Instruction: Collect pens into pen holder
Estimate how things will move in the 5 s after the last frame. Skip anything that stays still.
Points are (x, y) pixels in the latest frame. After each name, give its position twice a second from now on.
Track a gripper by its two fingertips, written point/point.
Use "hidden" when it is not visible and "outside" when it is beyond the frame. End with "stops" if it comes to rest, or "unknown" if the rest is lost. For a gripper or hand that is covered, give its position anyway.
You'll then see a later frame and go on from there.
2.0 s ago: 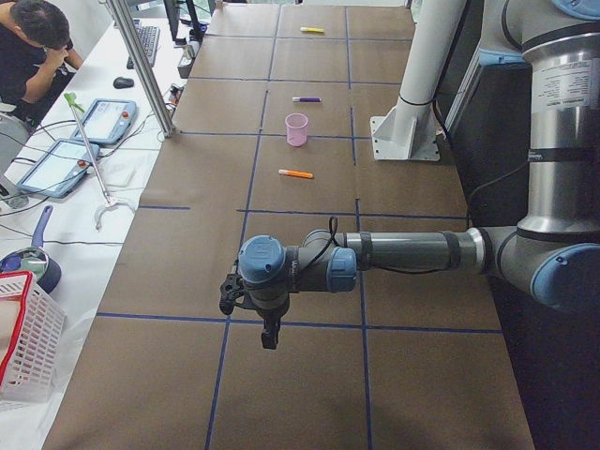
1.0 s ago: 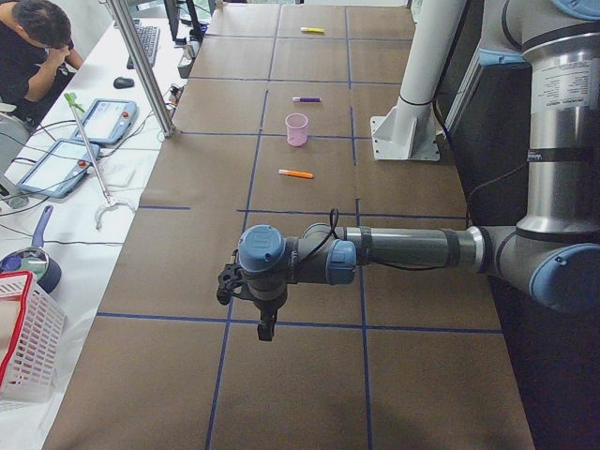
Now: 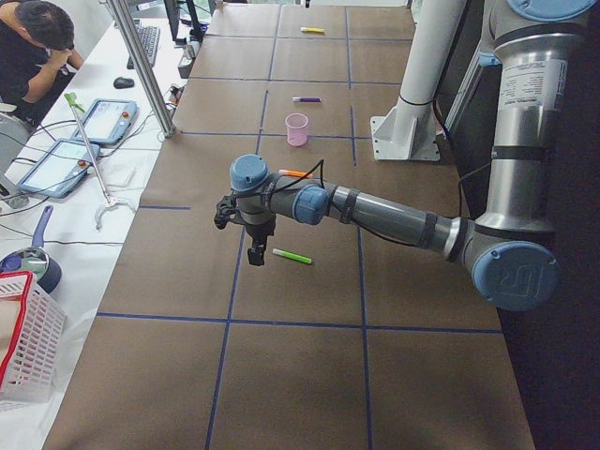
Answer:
robot's left gripper: (263, 258)/(272, 231) (266, 241)/(275, 217) (268, 243)/(278, 220) (269, 243)/(279, 221) (270, 244)/(280, 221) (267, 255)/(278, 234) (269, 261)/(280, 239) (272, 264)/(284, 243) (271, 268)/(283, 247) (271, 267)/(283, 246) (274, 264)/(281, 251)
robot's right gripper: (308, 11)/(308, 3) (308, 20)/(307, 13) (309, 30)/(308, 22) stops

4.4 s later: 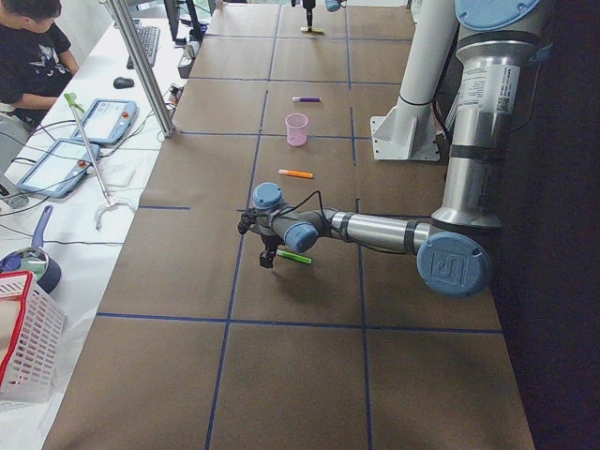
green pen: (292, 256) (291, 258) (291, 260) (289, 249) (285, 204) (289, 171) (293, 139) (294, 117) (291, 104) (290, 102) (290, 110)
robot's left gripper: (271, 267)/(283, 246) (273, 264)/(282, 250) (276, 260)/(279, 255) (275, 250)/(277, 246) (273, 208)/(275, 204) (269, 157)/(272, 154) (281, 130)/(283, 128) (280, 113)/(282, 110) (277, 93)/(279, 90) (275, 93)/(277, 90) (275, 102)/(278, 99)

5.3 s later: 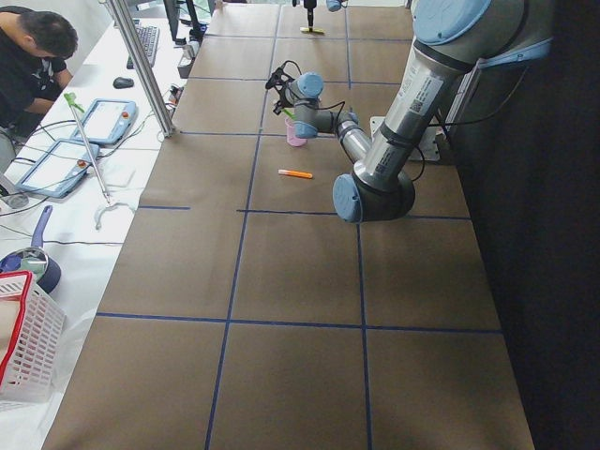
green pen: (291, 115) (292, 120) (294, 124) (296, 129) (296, 129) (296, 129) (296, 129) (296, 129) (296, 129) (296, 129) hidden
yellow pen: (312, 30) (312, 30) (312, 30) (312, 30) (312, 30) (312, 30) (308, 28) (299, 22) (288, 11) (278, 5) (274, 24)
robot's left gripper: (276, 106)/(278, 104) (277, 108)/(279, 104) (274, 111)/(285, 96) (267, 114)/(277, 96) (259, 120)/(268, 100) (255, 128)/(262, 107) (256, 132)/(262, 111) (262, 146)/(267, 126) (273, 158)/(281, 140) (275, 163)/(285, 147) (282, 170)/(292, 155)
robot's right gripper: (312, 34)/(311, 26) (312, 34)/(311, 26) (312, 34)/(311, 26) (312, 34)/(311, 27) (312, 34)/(311, 27) (312, 34)/(311, 30) (310, 33)/(310, 32) (295, 23)/(294, 22) (280, 8)/(279, 7) (270, 4)/(270, 3) (265, 21)/(264, 20)

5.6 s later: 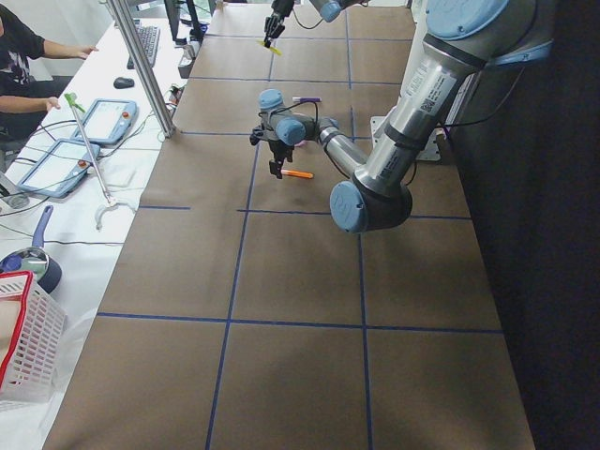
yellow pen: (269, 47) (273, 60) (277, 74) (279, 83) hidden hidden hidden hidden hidden hidden hidden
robot's right gripper: (265, 47)/(264, 46) (271, 62)/(269, 61) (274, 73)/(273, 72) (277, 89)/(275, 88) (273, 107)/(271, 105) (276, 114)/(275, 113) (281, 117)/(279, 115) (282, 114)/(279, 110) (287, 105)/(280, 97) (283, 84)/(277, 75) (277, 63)/(274, 56)

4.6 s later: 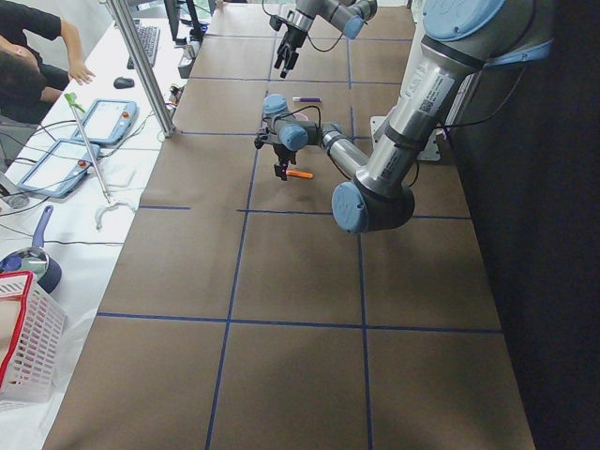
orange pen: (295, 173) (295, 173) (295, 173) (289, 167) (277, 145) (266, 125) (264, 111) (268, 105) (271, 99) (275, 101) (279, 111)
robot's left gripper: (285, 181)/(294, 165) (287, 179)/(293, 170) (289, 177)/(291, 173) (281, 170)/(283, 167) (266, 152)/(267, 149) (258, 124)/(260, 122) (253, 108)/(254, 105) (252, 95)/(254, 92) (263, 92)/(264, 89) (270, 98)/(272, 95) (272, 110)/(273, 107)
robot's right gripper: (281, 79)/(276, 70) (277, 60)/(274, 53) (280, 53)/(276, 46) (286, 63)/(283, 54) (293, 79)/(292, 69) (298, 92)/(299, 81) (298, 102)/(299, 91) stops

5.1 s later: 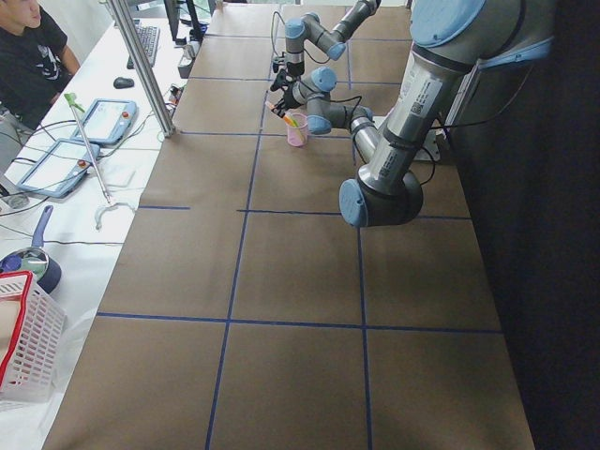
orange pen: (279, 113) (285, 115) (293, 124) (296, 128) (296, 128) (296, 128) (296, 128) (296, 128) hidden hidden (296, 128)
robot's left gripper: (273, 112)/(274, 109) (280, 114)/(282, 111) (282, 115)/(283, 112) (280, 119)/(287, 104) (280, 119)/(288, 101) (273, 121)/(281, 102) (260, 127)/(266, 108) (244, 132)/(247, 110) (230, 136)/(233, 111) (205, 152)/(213, 125) (180, 215)/(196, 188)
robot's right gripper: (297, 103)/(298, 92) (297, 103)/(298, 92) (297, 103)/(298, 92) (297, 103)/(298, 93) (297, 104)/(299, 93) (298, 104)/(299, 95) (298, 103)/(299, 99) (299, 103)/(299, 100) (299, 102)/(299, 100) (297, 100)/(297, 98) (286, 89)/(287, 87)

